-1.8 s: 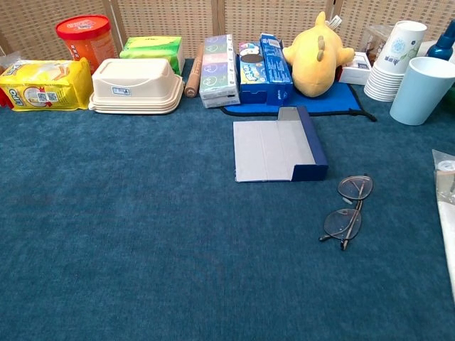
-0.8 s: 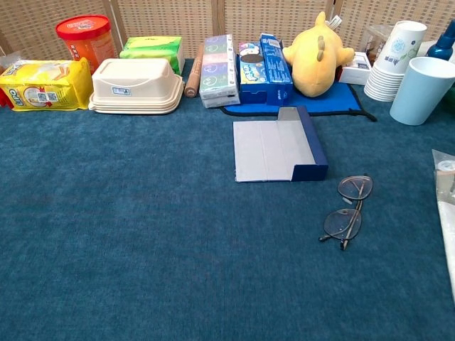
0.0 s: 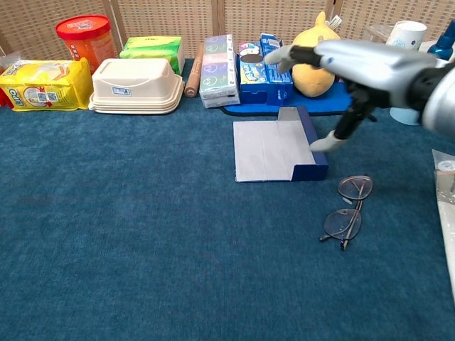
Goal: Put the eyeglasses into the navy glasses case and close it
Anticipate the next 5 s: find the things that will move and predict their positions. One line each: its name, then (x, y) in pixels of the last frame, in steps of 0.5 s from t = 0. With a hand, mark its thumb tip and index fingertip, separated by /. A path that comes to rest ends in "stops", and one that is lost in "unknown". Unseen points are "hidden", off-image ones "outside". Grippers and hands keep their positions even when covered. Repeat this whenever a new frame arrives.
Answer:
navy glasses case: (280, 148) (280, 148) (280, 148) (289, 149) (315, 153) (343, 156) stops
thin-framed eyeglasses: (348, 210) (348, 210) (348, 210) (348, 210) (351, 210) (358, 212) stops
silver five-fingered robot hand: (311, 148)/(266, 60) (269, 158)/(227, 80) (286, 160)/(241, 89) (315, 161)/(264, 97) (355, 154)/(300, 97) (392, 146)/(333, 87) (379, 153)/(321, 85) (367, 179)/(320, 141) (370, 206)/(325, 176) (376, 216)/(336, 192) (375, 216)/(343, 200)

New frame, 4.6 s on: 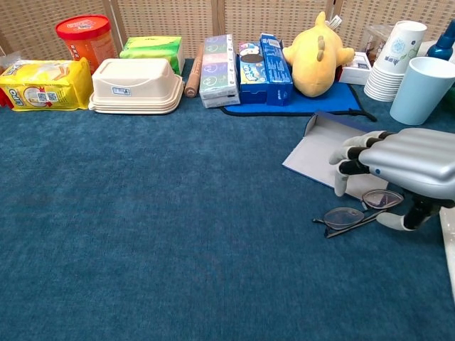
thin-framed eyeglasses: (360, 212) (360, 212) (360, 212) (359, 215) (356, 218) (356, 216) (349, 197) (340, 170) (336, 153) (341, 157) (342, 167)
silver five-fingered robot hand: (378, 218)/(339, 195) (375, 216)/(344, 202) (373, 216)/(349, 206) (369, 219)/(350, 211) (364, 220)/(350, 214) (358, 214)/(351, 212) (351, 193)/(346, 190) (342, 167)/(337, 162) (338, 150)/(326, 138) (350, 153)/(316, 120) (358, 167)/(309, 106)

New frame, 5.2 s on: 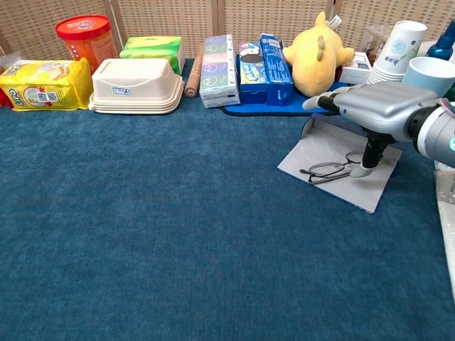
navy glasses case: (343, 161) (343, 161) (343, 161) (343, 161) (343, 161) (343, 161) (343, 161) (343, 161) (345, 166) (350, 182) (359, 208)
thin-framed eyeglasses: (343, 168) (341, 166) (342, 156) (354, 150) (355, 148) (355, 148) (355, 148) (355, 148) (355, 152) (356, 164) (354, 185)
silver five-fingered robot hand: (351, 175)/(304, 107) (327, 176)/(279, 109) (323, 160)/(281, 94) (338, 149)/(301, 85) (348, 151)/(312, 84) (342, 148)/(306, 85) (341, 153)/(308, 88) (310, 140)/(309, 95) (311, 134)/(315, 107) (311, 150)/(312, 126) (314, 175)/(308, 145)

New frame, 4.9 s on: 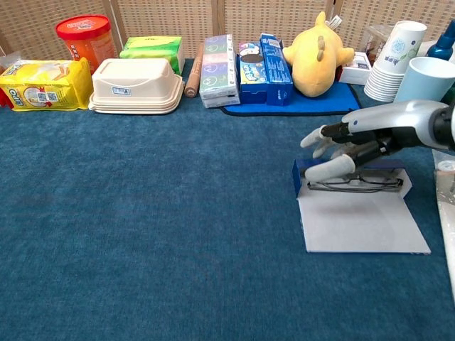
navy glasses case: (358, 207) (360, 211) (355, 227) (342, 239) (342, 257) (346, 286) (345, 307) (343, 312) stops
thin-framed eyeglasses: (355, 185) (353, 187) (358, 199) (348, 210) (341, 225) (345, 248) (342, 267) (338, 272) stops
silver five-fingered robot hand: (306, 175)/(301, 145) (342, 177)/(336, 145) (363, 205)/(348, 166) (345, 212)/(332, 170) (309, 234)/(292, 191) (319, 261)/(292, 207) (317, 287)/(285, 223) (303, 275)/(271, 208) (358, 272)/(298, 167) (434, 315)/(350, 177) (454, 338)/(385, 210)

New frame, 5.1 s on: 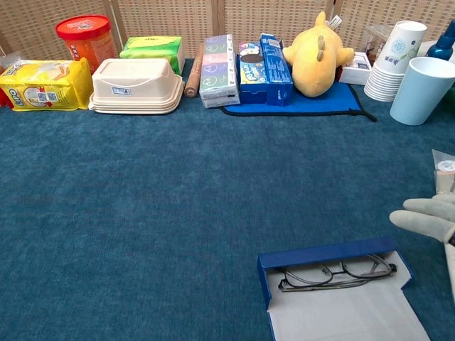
navy glasses case: (343, 313) (343, 313) (343, 313) (343, 313) (342, 311) (336, 299) (334, 286) (331, 280) (326, 272) (320, 260) (315, 254)
thin-framed eyeglasses: (337, 274) (337, 274) (337, 274) (337, 274) (336, 272) (329, 265) (326, 259) (325, 259) (321, 257) (314, 253) hidden
silver five-fingered robot hand: (454, 340)/(391, 217) (444, 340)/(378, 248) (415, 340)/(358, 265) (395, 340)/(344, 267) (379, 340)/(331, 256) (372, 340)/(330, 230) (367, 335)/(330, 232) (362, 323)/(343, 288) (354, 311)/(352, 299) (342, 291)/(338, 276) (326, 265)/(309, 242)

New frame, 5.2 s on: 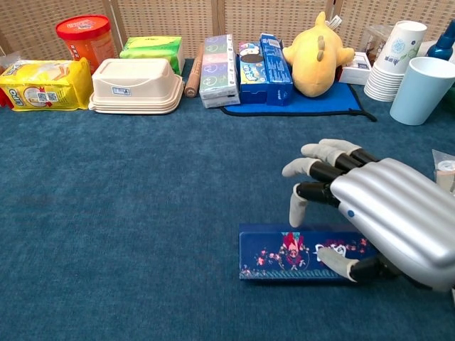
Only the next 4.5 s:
navy glasses case: (313, 252) (311, 250) (311, 249) (311, 249) (311, 249) (309, 249) (306, 228) (305, 195) (303, 192) (303, 192)
silver five-fingered robot hand: (319, 253)/(294, 225) (319, 242)/(294, 216) (327, 248)/(281, 199) (341, 278)/(262, 197) (332, 281)/(257, 205) (316, 273)/(255, 213) (304, 244)/(260, 202) (308, 202)/(265, 153) (340, 172)/(295, 104) (381, 143)/(338, 67)

